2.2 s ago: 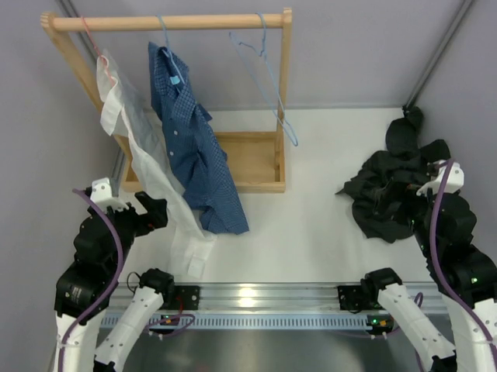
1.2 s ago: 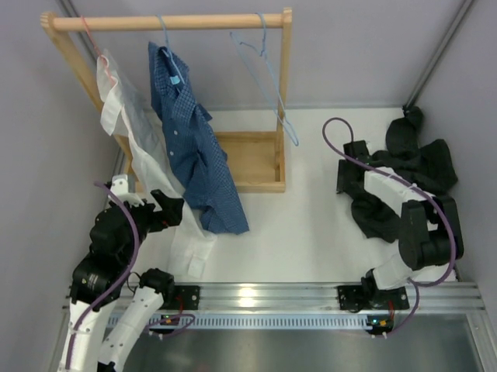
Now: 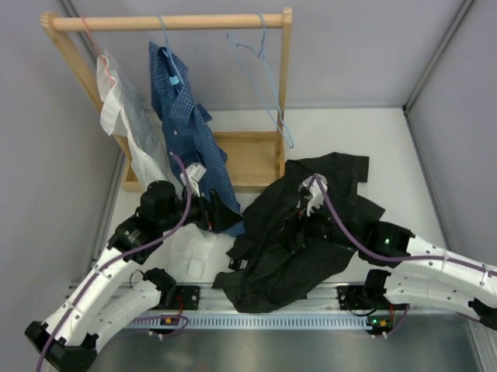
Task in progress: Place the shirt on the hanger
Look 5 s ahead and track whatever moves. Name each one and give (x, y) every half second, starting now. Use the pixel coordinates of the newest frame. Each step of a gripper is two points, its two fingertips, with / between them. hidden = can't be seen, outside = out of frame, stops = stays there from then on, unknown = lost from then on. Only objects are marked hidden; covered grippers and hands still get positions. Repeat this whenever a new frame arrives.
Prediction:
black pinstriped shirt: (301, 232) (301, 232) (301, 231) (308, 225) (316, 226) (320, 228) (320, 227) (307, 215) (282, 194) (271, 253) (267, 256)
robot's left gripper: (225, 212)/(242, 217) (198, 212)/(222, 211) (190, 214)/(214, 211) (194, 213)/(218, 212) (250, 211)/(270, 218) (272, 215)/(291, 224) (283, 229)/(283, 229) (269, 159)/(269, 159) (234, 139)/(234, 139) (252, 213)/(252, 213) (249, 197)/(249, 197)
robot's right gripper: (273, 237)/(292, 222) (244, 282)/(262, 261) (234, 278)/(237, 275) (245, 252)/(245, 251) (300, 258)/(300, 257) (302, 267)/(302, 266) (315, 247)/(315, 247) (325, 207)/(325, 206) (337, 168)/(338, 168) (316, 244)/(324, 238) (310, 246)/(333, 229)

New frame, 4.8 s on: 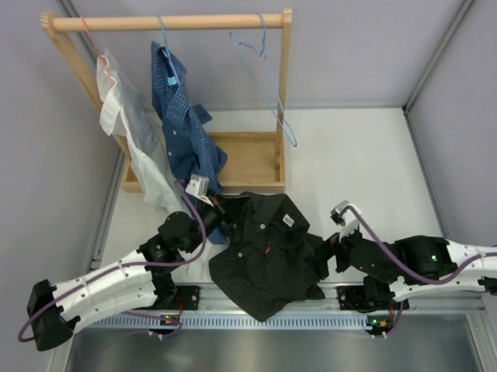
robot's left gripper: (249, 196)/(249, 196) (253, 202)/(253, 202) (254, 203)/(254, 203) (250, 198)/(251, 199) (271, 196)/(289, 212) (295, 205)/(298, 207) (297, 203)/(305, 206) (299, 202)/(308, 204) (295, 203)/(295, 203) (265, 203)/(265, 203) (265, 225)/(265, 225)
robot's right gripper: (305, 257)/(328, 239) (303, 216)/(332, 205) (283, 218)/(298, 203) (293, 204)/(294, 204) (312, 198)/(313, 198) (309, 202)/(310, 201) (308, 201)/(309, 201) (309, 200)/(310, 200) (309, 205)/(309, 205) (303, 208)/(304, 208) (296, 216)/(296, 216)

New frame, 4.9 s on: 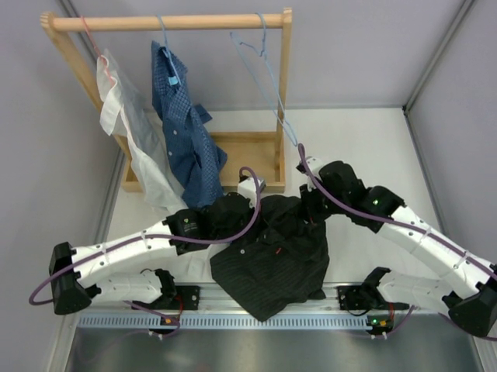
light blue wire hanger: (265, 83) (264, 83) (264, 83) (263, 84) (263, 84) (262, 84) (262, 84) (262, 81) (264, 79) (271, 73) (285, 86)
robot's left gripper: (266, 225)/(266, 225) (266, 231)/(270, 233) (258, 224)/(267, 227) (250, 213)/(265, 217) (262, 214)/(263, 214) (255, 216)/(255, 216) (252, 220)/(252, 220) (255, 226)/(255, 226) (255, 226)/(256, 226) (259, 224)/(259, 225) (265, 216)/(265, 216)
robot's right gripper: (298, 214)/(298, 214) (288, 217)/(288, 217) (280, 213)/(280, 213) (280, 212)/(281, 212) (281, 211)/(282, 211) (280, 189)/(303, 176) (279, 126)/(305, 112) (276, 110)/(288, 102) (280, 107)/(281, 107) (285, 94)/(286, 93) (299, 109)/(300, 109)

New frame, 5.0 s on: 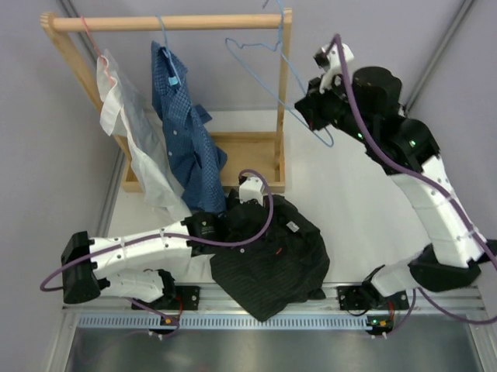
black pinstriped shirt: (269, 256) (270, 251) (270, 250) (272, 252) (282, 232) (279, 237) (276, 232) (279, 224) (280, 221) (281, 220) (278, 229)
light blue wire hanger: (281, 79) (340, 201) (336, 232) (324, 222) (347, 212) (335, 214) (319, 208) (320, 204) (322, 203) (325, 201) (326, 208)
robot's left gripper: (265, 217)/(265, 217) (265, 194)/(265, 194) (267, 191)/(268, 191) (300, 216)/(300, 216) (314, 202)/(314, 202) (312, 199)/(312, 199) (313, 205)/(313, 206) (326, 210)/(326, 210) (306, 182)/(322, 206) (285, 131)/(298, 162) (310, 167)/(308, 196)
robot's right gripper: (296, 104)/(296, 104) (353, 225)/(353, 225) (349, 253)/(349, 253) (332, 241)/(332, 241) (362, 231)/(362, 231) (332, 244)/(333, 243) (320, 224)/(320, 223) (329, 221)/(329, 221) (325, 217)/(325, 217) (327, 217)/(327, 217) (329, 229)/(329, 228)

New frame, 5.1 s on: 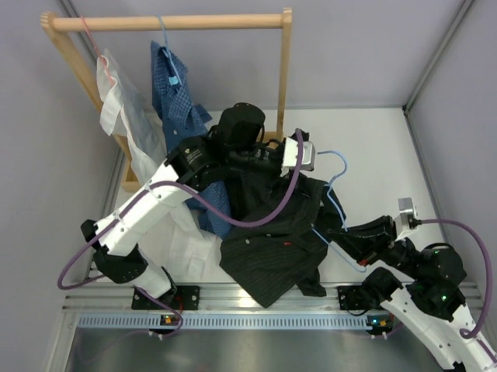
black pinstriped shirt: (278, 230) (276, 231) (276, 233) (279, 224) (282, 219) (283, 219) (282, 221) (281, 229) (281, 224) (283, 216) (284, 214)
light blue wire hanger: (326, 209) (324, 215) (321, 216) (323, 181) (323, 170) (323, 173) (319, 176) (293, 189) (287, 187) (280, 181) (276, 178)
robot's left gripper: (312, 170)/(310, 196) (313, 189)/(310, 201) (311, 205)/(311, 206) (313, 175)/(313, 176) (309, 164)/(309, 165) (311, 168)/(311, 169) (306, 171)/(307, 172) (279, 186)/(280, 187) (269, 184)/(270, 185) (260, 179)/(261, 180) (258, 186)/(259, 186)
robot's right gripper: (328, 230)/(328, 230) (326, 235)/(326, 235) (323, 237)/(323, 236) (360, 225)/(373, 211) (327, 218)/(335, 217) (324, 205)/(328, 206) (329, 200)/(330, 200) (340, 195)/(340, 195) (345, 186)/(345, 186) (348, 172)/(349, 172) (340, 153)/(340, 153)

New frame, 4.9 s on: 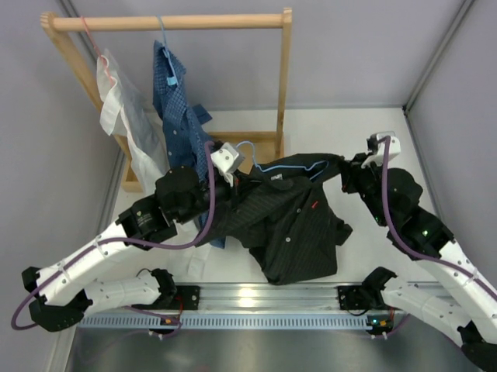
black pinstriped shirt: (282, 215) (289, 212) (312, 209) (318, 227) (318, 238) (324, 229) (335, 232) (333, 218) (334, 215) (337, 214) (332, 224)
light blue wire hanger: (272, 181) (286, 168) (327, 169) (342, 205) (344, 229) (365, 227) (388, 239) (385, 218) (381, 209) (377, 203) (364, 211)
robot's left gripper: (258, 180)/(259, 181) (261, 181)/(262, 182) (324, 161)/(324, 162) (339, 206)/(339, 206) (335, 219)/(334, 219) (300, 159)/(315, 190) (283, 171)/(296, 189) (280, 149)/(280, 149) (277, 152)/(277, 152) (267, 154)/(289, 156) (314, 158)/(328, 198)
robot's right gripper: (341, 160)/(341, 160) (324, 162)/(324, 162) (342, 203)/(363, 189) (338, 185)/(360, 161) (332, 184)/(332, 184) (363, 182)/(364, 181) (397, 191)/(397, 191) (412, 192)/(412, 192) (423, 195)/(424, 195) (415, 182)/(416, 181) (381, 188)/(381, 188)

